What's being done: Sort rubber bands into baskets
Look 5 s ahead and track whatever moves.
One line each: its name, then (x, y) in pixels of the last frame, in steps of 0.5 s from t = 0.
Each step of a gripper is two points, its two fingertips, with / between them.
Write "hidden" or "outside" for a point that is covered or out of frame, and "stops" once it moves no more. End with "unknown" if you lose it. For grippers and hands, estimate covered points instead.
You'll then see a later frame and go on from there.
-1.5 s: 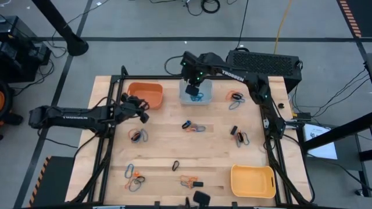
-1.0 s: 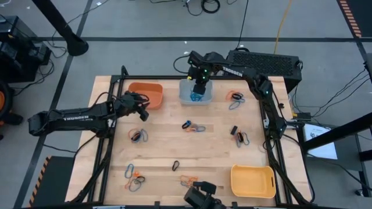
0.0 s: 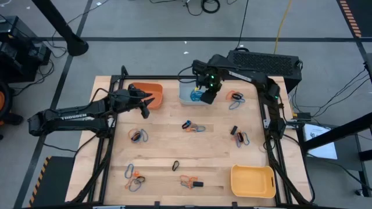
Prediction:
robot's left gripper: (152, 94)/(155, 98) (153, 95)/(155, 99) (153, 95)/(155, 99) (153, 95)/(155, 99) (153, 95)/(155, 99) (153, 95)/(155, 99) (147, 93)/(150, 96) (139, 86)/(142, 89) (140, 84)/(143, 87) (133, 82)/(136, 84) (132, 81)/(136, 84)
robot's right gripper: (213, 99)/(215, 96) (231, 121)/(233, 117) (247, 137)/(250, 135) (247, 140)/(250, 137) (246, 139)/(247, 139) (244, 126)/(244, 126) (215, 104)/(215, 104) (204, 90)/(204, 90) (195, 87)/(196, 87) (195, 90)/(197, 86) (170, 106)/(171, 102)

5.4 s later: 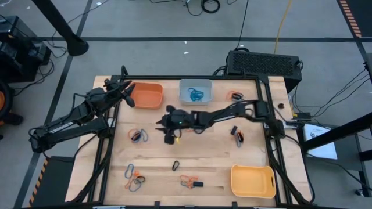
blue rubber band: (144, 135) (144, 135) (144, 135) hidden hidden hidden hidden hidden hidden (196, 96) (196, 96)
robot's left gripper: (132, 81)/(136, 84) (132, 81)/(135, 84) (132, 81)/(135, 84) (132, 81)/(135, 84) (133, 83)/(136, 85) (139, 90)/(141, 93) (140, 90)/(142, 94) (142, 90)/(144, 93) (143, 90)/(146, 94) stops
robot's right gripper: (155, 128)/(156, 123) (142, 141)/(142, 137) (145, 142)/(145, 138) (147, 139)/(147, 139) (166, 128)/(166, 128) (182, 103)/(182, 103) (192, 90)/(192, 90) (192, 91)/(192, 90) (194, 93)/(196, 91) (218, 97)/(221, 94) (237, 103)/(240, 100)

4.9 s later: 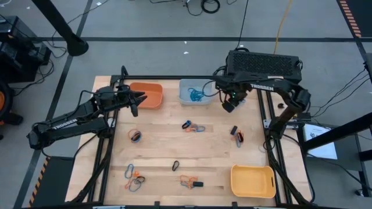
blue rubber band: (239, 100) hidden hidden hidden hidden hidden hidden (199, 91) (198, 94) stops
robot's right gripper: (237, 103)/(239, 100) (241, 102)/(243, 99) (242, 104)/(244, 101) (246, 100)/(246, 100) (246, 99)/(246, 99) (215, 92)/(215, 92) (203, 98)/(203, 98) (200, 95)/(200, 95) (201, 87)/(203, 86) (195, 99)/(198, 96) (202, 127)/(204, 123)

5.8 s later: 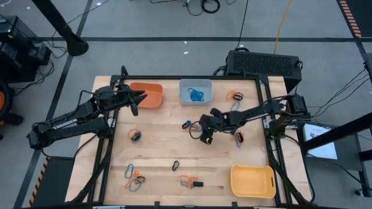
blue rubber band: (199, 129) (199, 129) hidden hidden hidden hidden hidden hidden hidden (199, 93) (199, 93)
gray rubber band: (192, 126) (192, 126) hidden hidden (182, 132) stops
robot's left gripper: (145, 92)/(147, 95) (153, 107)/(153, 111) (154, 116)/(154, 120) (154, 115)/(155, 119) (154, 115)/(155, 118) (152, 118)/(152, 122) stops
robot's right gripper: (202, 129)/(203, 124) (201, 130)/(203, 126) (204, 130)/(204, 130) (197, 118)/(197, 118) (200, 97)/(200, 97) (198, 88)/(198, 88) (198, 86)/(198, 86) (198, 87)/(199, 86) (196, 91)/(199, 86) (187, 134)/(187, 129) (188, 173)/(186, 166)

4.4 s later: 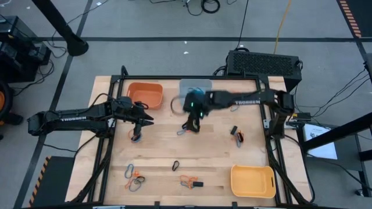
blue rubber band: (186, 184) (186, 184) hidden (186, 184) hidden hidden hidden hidden hidden hidden (201, 96)
orange rubber band: (185, 179) (185, 179) hidden hidden hidden hidden hidden hidden hidden hidden (189, 170)
orange rubber band: (192, 182) hidden hidden hidden hidden hidden hidden hidden hidden hidden (179, 177)
robot's right gripper: (187, 124)/(188, 119) (191, 169)/(189, 162) (180, 189)/(176, 183) (180, 189)/(177, 184) (181, 189)/(178, 183) (181, 189)/(178, 183) (183, 185)/(181, 181) (175, 183)/(175, 182) (179, 167)/(179, 167) (194, 137)/(194, 137) (195, 93)/(195, 93)

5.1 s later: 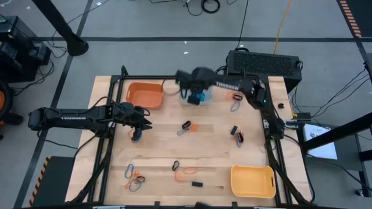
robot's left gripper: (151, 124)/(152, 128) (151, 124)/(152, 128) (155, 121)/(155, 125) (154, 122)/(154, 126) (151, 127)/(152, 130) (154, 124)/(154, 128) (155, 123)/(155, 127) (155, 123)/(155, 127) (149, 111)/(151, 115) (139, 99)/(142, 102) (139, 98)/(142, 102)
robot's right gripper: (197, 88)/(197, 88) (199, 80)/(200, 80) (199, 85)/(201, 81) (217, 84)/(219, 80) (225, 90)/(228, 86) (233, 101)/(238, 98) (229, 112)/(233, 109) (231, 110)/(233, 108) (229, 108)/(229, 108) (207, 98)/(207, 98) (195, 92)/(195, 92)

